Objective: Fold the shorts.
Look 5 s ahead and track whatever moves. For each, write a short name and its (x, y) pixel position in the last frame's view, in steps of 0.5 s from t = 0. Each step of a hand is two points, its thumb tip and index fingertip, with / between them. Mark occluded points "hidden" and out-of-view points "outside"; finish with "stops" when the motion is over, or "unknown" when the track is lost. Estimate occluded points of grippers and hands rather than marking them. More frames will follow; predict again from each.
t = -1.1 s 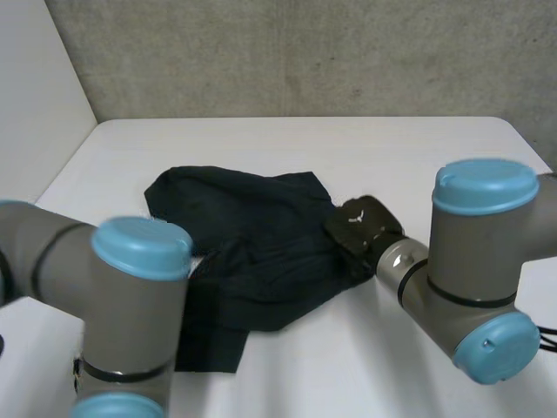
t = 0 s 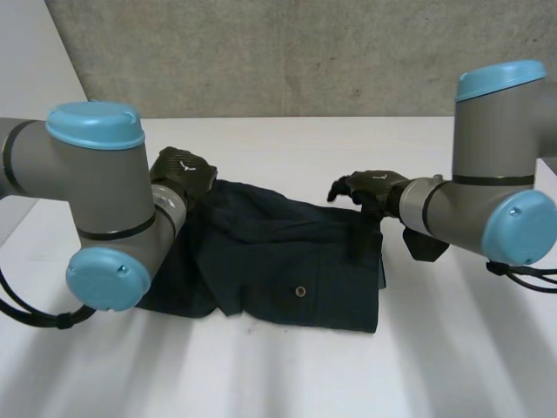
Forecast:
black shorts: (261, 259) (272, 192) (282, 118) (276, 194) (284, 258) (293, 178) (295, 77) (292, 173) (290, 268) (285, 287) (281, 287)
left robot hand: (206, 209)/(207, 188) (193, 130)/(191, 114) (196, 60)/(187, 47) (205, 214)/(201, 191) (194, 309)/(189, 285) (208, 292)/(202, 263) outside outside (203, 307)/(186, 257) (212, 278)/(200, 237) (223, 242)/(218, 211)
right robot hand: (353, 255)/(329, 200) (345, 260)/(321, 207) outside (355, 207)/(351, 188) (371, 289)/(370, 272) (374, 300)/(374, 283) outside outside (385, 341)/(383, 322) (380, 338)/(378, 319) (374, 334)/(372, 315)

